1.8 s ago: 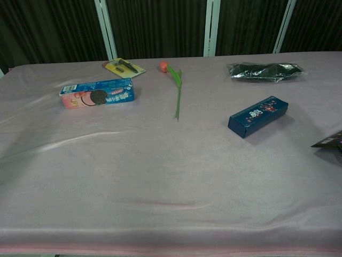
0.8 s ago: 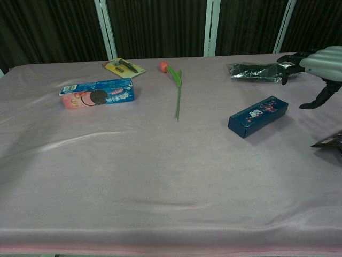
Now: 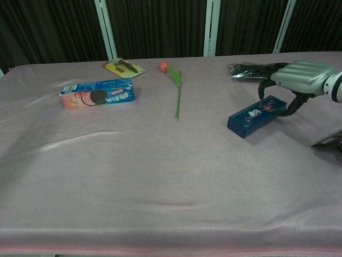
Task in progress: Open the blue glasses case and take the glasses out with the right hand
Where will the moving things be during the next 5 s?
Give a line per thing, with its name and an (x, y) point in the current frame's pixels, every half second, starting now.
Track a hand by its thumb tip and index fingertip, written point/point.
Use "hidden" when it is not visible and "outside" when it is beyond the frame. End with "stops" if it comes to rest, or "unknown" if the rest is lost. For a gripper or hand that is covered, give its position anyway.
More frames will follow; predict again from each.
blue glasses case: (257, 116) (256, 116) (255, 114) (254, 114) (252, 114) (249, 113) (246, 112) (246, 112) (234, 120) (250, 132) (269, 135)
right hand: (273, 112)/(261, 98) (271, 112)/(263, 101) (270, 110)/(264, 101) (270, 109)/(265, 102) (265, 98)/(260, 94) (254, 89)/(245, 77) (247, 95)/(231, 71) (258, 131)/(238, 110) (250, 150)/(230, 127) (293, 160)/(271, 138) (316, 150)/(296, 133)

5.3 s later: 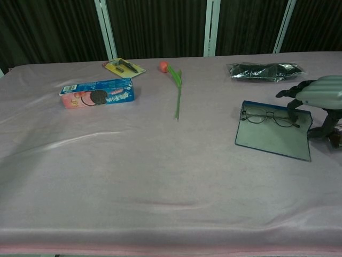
blue glasses case: (275, 130) (276, 119) (276, 119) (276, 119) (277, 120) (275, 119) (273, 117) (263, 110) (256, 109) (262, 99) (275, 93)
wire-frame glasses: (270, 117) (267, 109) (267, 109) (267, 109) (267, 110) (266, 109) (264, 107) (260, 102) (268, 117) (281, 128) (279, 130)
right hand: (308, 134)/(294, 120) (287, 115)/(276, 100) (278, 102)/(269, 89) (263, 101)/(259, 91) (264, 103)/(262, 95) (263, 103)/(262, 96) (261, 100)/(262, 93) (254, 91)/(255, 83) (249, 90)/(249, 81) (257, 81)/(258, 72) (272, 76)/(270, 65)

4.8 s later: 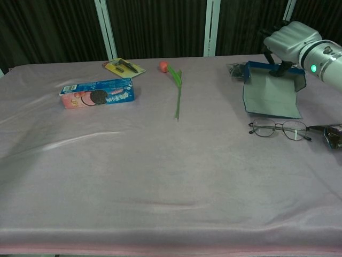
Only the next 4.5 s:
blue glasses case: (274, 89) (277, 100) stops
wire-frame glasses: (279, 130) (279, 130) (279, 130) (279, 130) (279, 130) (280, 130) (274, 129) (246, 118) (177, 129) (160, 134)
right hand: (270, 73)/(273, 64) (274, 82)/(264, 66) (280, 108)/(273, 94) (285, 121)/(281, 111) (285, 127)/(284, 120) (280, 128)/(282, 124) (271, 127)/(275, 125) (241, 116)/(245, 113) (172, 125)/(176, 122) (160, 126)/(155, 112)

